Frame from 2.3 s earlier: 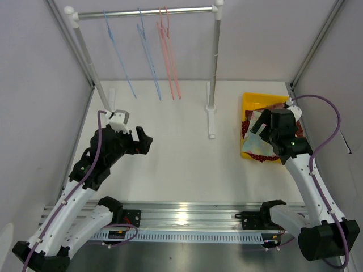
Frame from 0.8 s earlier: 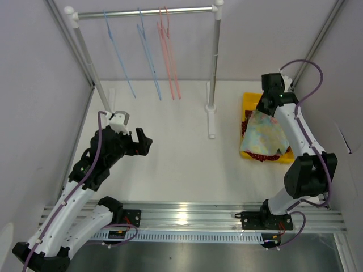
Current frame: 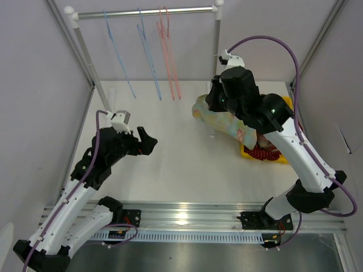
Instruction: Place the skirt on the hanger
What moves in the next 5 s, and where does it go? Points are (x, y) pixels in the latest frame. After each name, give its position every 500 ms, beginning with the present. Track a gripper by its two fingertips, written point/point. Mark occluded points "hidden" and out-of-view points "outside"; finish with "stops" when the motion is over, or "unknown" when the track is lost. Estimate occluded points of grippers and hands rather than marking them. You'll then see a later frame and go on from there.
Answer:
pastel floral skirt: (228, 120) (194, 136) (193, 139) (194, 135) (186, 132) (186, 144) (189, 151) stops
robot's left gripper: (138, 139)/(156, 140) (150, 146)/(165, 145) (159, 153)/(173, 153) (168, 159)/(168, 159) (140, 137)/(140, 137) (140, 130)/(140, 130) (154, 132)/(157, 132) (146, 127)/(158, 124) (133, 129)/(145, 126) (114, 77)/(130, 69) (121, 55)/(135, 49)
robot's right gripper: (207, 98)/(207, 98) (206, 101)/(206, 101) (209, 100)/(209, 100) (214, 94)/(214, 94) (241, 107)/(241, 107) (240, 109)/(240, 109) (224, 117)/(230, 118) (219, 111)/(233, 114) (219, 107)/(233, 109) (217, 106)/(231, 108) (217, 108)/(230, 110)

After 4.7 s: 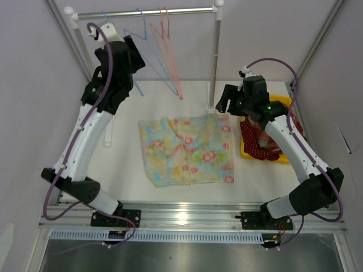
blue wire hanger: (119, 56) (112, 58) (110, 55) (113, 51) (114, 51) (117, 52) (114, 52) (114, 79) (133, 119) (165, 147) (196, 175)
robot's left gripper: (118, 60)/(135, 53) (114, 54)/(126, 50) (113, 57)/(125, 54) (90, 47)/(107, 42) (101, 56)/(117, 54) (115, 54)/(115, 54) (109, 49)/(109, 49) (110, 75)/(110, 75) (130, 121)/(130, 121) (174, 158)/(174, 158) (193, 176)/(193, 176)
robot's right gripper: (217, 107)/(230, 109) (217, 108)/(230, 110) (216, 110)/(230, 111) (216, 110)/(230, 111) (216, 110)/(230, 112) (219, 112)/(228, 113) (220, 112)/(227, 113) (221, 113)/(229, 114) (222, 126)/(230, 126) (223, 143)/(232, 143) (226, 162)/(234, 162)

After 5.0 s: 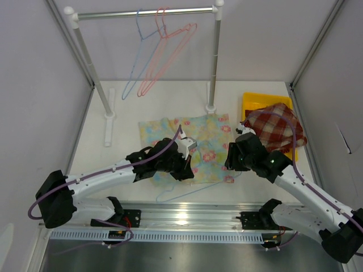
pastel floral skirt: (188, 151) (188, 151) (188, 151) (188, 151) (187, 149) (187, 148) (194, 151) (196, 149) (198, 147) (195, 146) (194, 146)
blue wire hanger: (199, 177) (200, 183) (200, 185) (200, 184) (198, 178) (197, 172) (194, 169) (192, 165) (190, 162) (188, 158) (188, 157)
robot's left gripper: (193, 176)/(193, 176) (194, 182)/(194, 182) (195, 183)/(195, 183) (195, 181)/(195, 181) (194, 177)/(194, 177) (193, 169)/(193, 169) (184, 166)/(184, 166) (181, 164)/(181, 164) (178, 160)/(178, 160) (174, 156)/(174, 156) (175, 157)/(175, 157)
robot's right gripper: (226, 163)/(234, 164) (226, 177)/(233, 178) (226, 180)/(233, 181) (225, 180)/(235, 182) (228, 175)/(229, 175) (230, 158)/(231, 158) (247, 152)/(247, 152) (249, 147)/(250, 147) (252, 141)/(253, 141) (254, 132)/(257, 133) (205, 165)/(216, 162)

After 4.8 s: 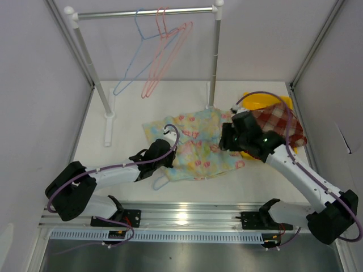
pastel floral skirt: (194, 146) (194, 146) (194, 146) (194, 146) (197, 149) (198, 152) (199, 152) (199, 152) (199, 155) (198, 156) (187, 163)
blue wire hanger: (188, 157) (189, 157) (189, 157) (189, 156) (190, 156) (192, 153) (192, 151) (192, 150) (190, 148) (189, 147) (181, 148)
robot's left gripper: (174, 156)/(174, 156) (176, 157)/(176, 157) (177, 157)/(177, 157) (177, 157)/(177, 157) (178, 156)/(178, 156) (181, 153)/(181, 153) (182, 153)/(182, 153) (181, 151)/(181, 151) (181, 149)/(181, 149) (182, 147)/(182, 147) (182, 146)/(182, 146)
robot's right gripper: (220, 145)/(230, 145) (186, 177)/(199, 171) (187, 182)/(196, 177) (197, 179)/(197, 179) (214, 177)/(214, 177) (208, 186)/(209, 186) (194, 193)/(203, 188) (180, 197)/(187, 192) (178, 204)/(179, 203) (178, 206)/(179, 204) (179, 192)/(190, 185)

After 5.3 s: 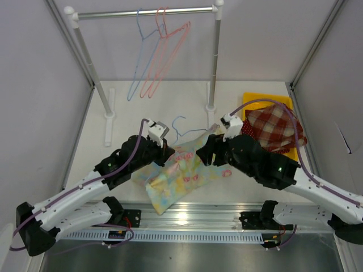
pastel floral skirt: (180, 168) (162, 160) (145, 162) (131, 142) (124, 113) (120, 92) (116, 74) (115, 76) (114, 79) (112, 80) (111, 81)
blue wire hanger: (176, 148) (154, 143) (130, 144) (115, 125) (107, 92) (102, 69) (99, 48) (98, 50) (96, 53) stops
robot's left gripper: (174, 150)/(174, 150) (151, 146)/(151, 146) (126, 149)/(126, 149) (114, 130)/(114, 130) (105, 88)/(105, 88) (99, 60)/(99, 60) (99, 47)/(99, 47) (97, 55)/(97, 55) (92, 56)/(98, 54) (78, 59)/(95, 54) (120, 80)/(135, 81)
robot's right gripper: (197, 151)/(209, 148) (191, 116)/(203, 115) (161, 86)/(173, 84) (180, 92)/(192, 90) (218, 94)/(231, 93) (225, 95)/(239, 94) (225, 98)/(238, 96) (224, 101)/(237, 100) (224, 104)/(237, 103) (229, 109)/(243, 109) (252, 121)/(265, 126)

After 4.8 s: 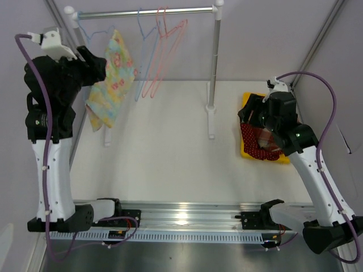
red plaid skirt: (276, 127) (276, 127) (276, 127) (276, 125) (266, 106) (225, 125) (184, 164) (178, 170) stops
robot's left gripper: (87, 62)/(104, 59) (154, 116)/(166, 121) (171, 144)/(182, 150) (172, 145)/(182, 151) (170, 144)/(180, 150) (164, 141)/(176, 147) (163, 146)/(176, 151) (160, 156)/(174, 157) (186, 140)/(198, 144) (197, 141)/(208, 148) (196, 142)/(200, 145)
robot's right gripper: (240, 113)/(253, 115) (259, 127)/(272, 135) (275, 131)/(287, 141) (282, 129)/(282, 129) (268, 85)/(269, 86) (224, 103)/(225, 103) (184, 146)/(196, 142) (207, 150)/(221, 152) (210, 154)/(221, 158) (213, 153)/(215, 154) (214, 153)/(216, 154)

